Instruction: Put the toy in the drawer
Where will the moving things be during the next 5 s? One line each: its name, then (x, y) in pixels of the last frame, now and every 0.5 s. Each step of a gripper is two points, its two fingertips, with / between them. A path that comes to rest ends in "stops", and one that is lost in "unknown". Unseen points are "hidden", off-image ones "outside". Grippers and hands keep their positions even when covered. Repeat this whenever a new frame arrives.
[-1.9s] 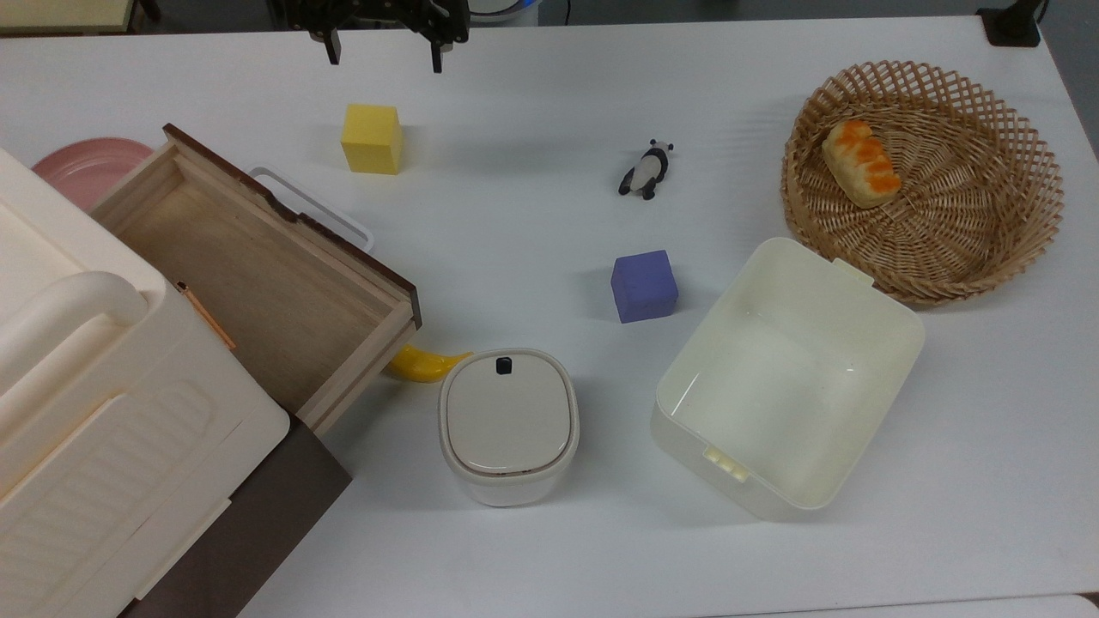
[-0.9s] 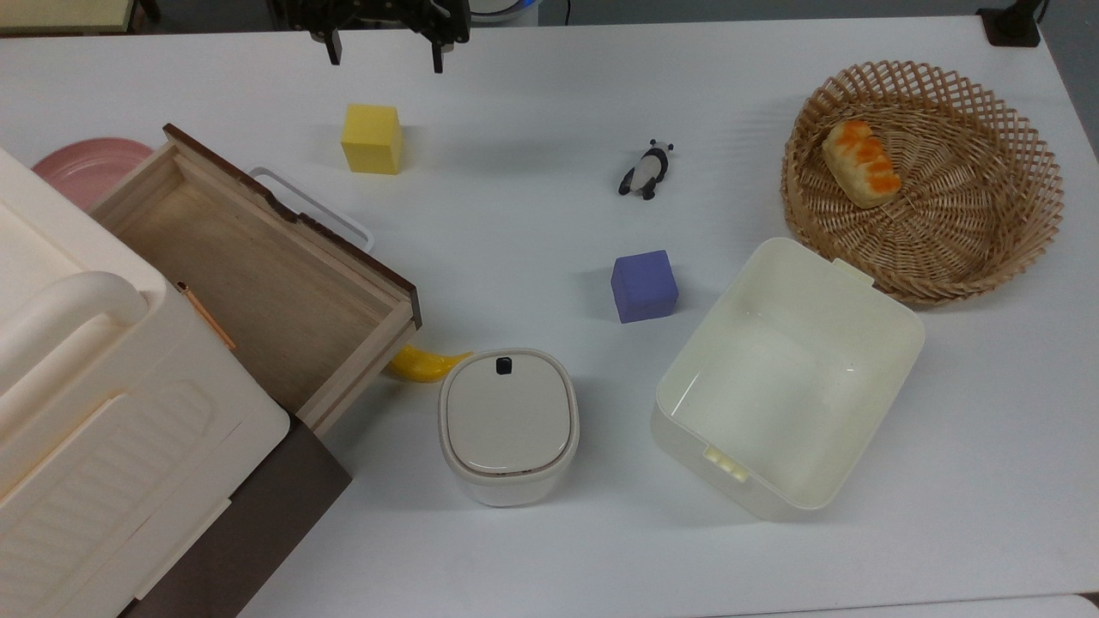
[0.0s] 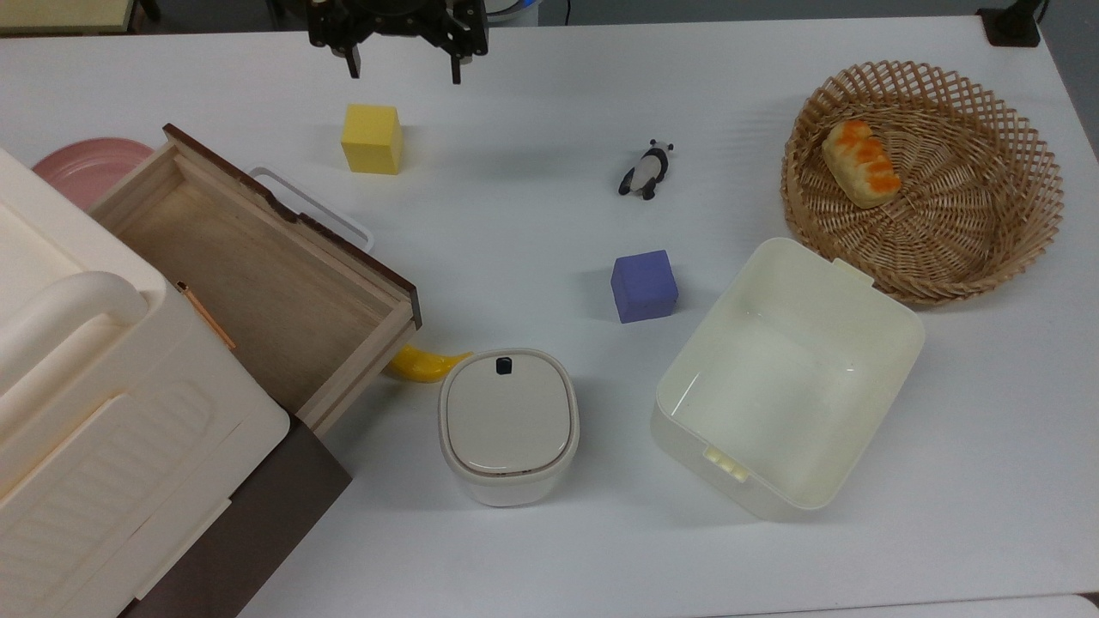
gripper: (358, 71)/(450, 76) (364, 74)/(456, 78) (364, 73)/(456, 77) (372, 70)/(463, 75) (378, 71)/(468, 77) (380, 69)/(470, 75) (385, 66)/(475, 72) (434, 50)/(523, 60) (534, 42)/(615, 62) (582, 101)/(654, 125) (610, 143)/(673, 169)

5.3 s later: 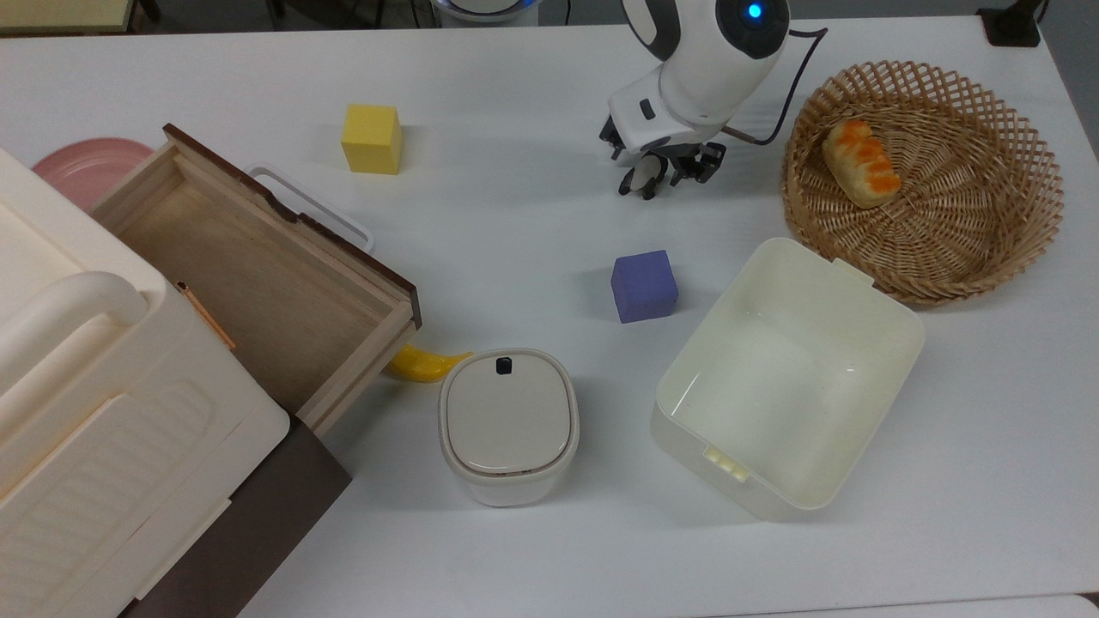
black and white panda toy: (646, 170) (645, 165) (620, 121) (545, 76) (429, 88) (310, 154) (248, 229) (223, 273) (233, 292) stops
gripper: (621, 152)/(677, 176) (639, 161)/(664, 172) (615, 122)/(643, 133) (541, 68)/(575, 79) (417, 67)/(453, 79) (316, 173)/(348, 188) (259, 228)/(289, 245) (228, 273)/(255, 292) (217, 270)/(268, 305) (238, 208)/(313, 248) (370, 99)/(460, 122)

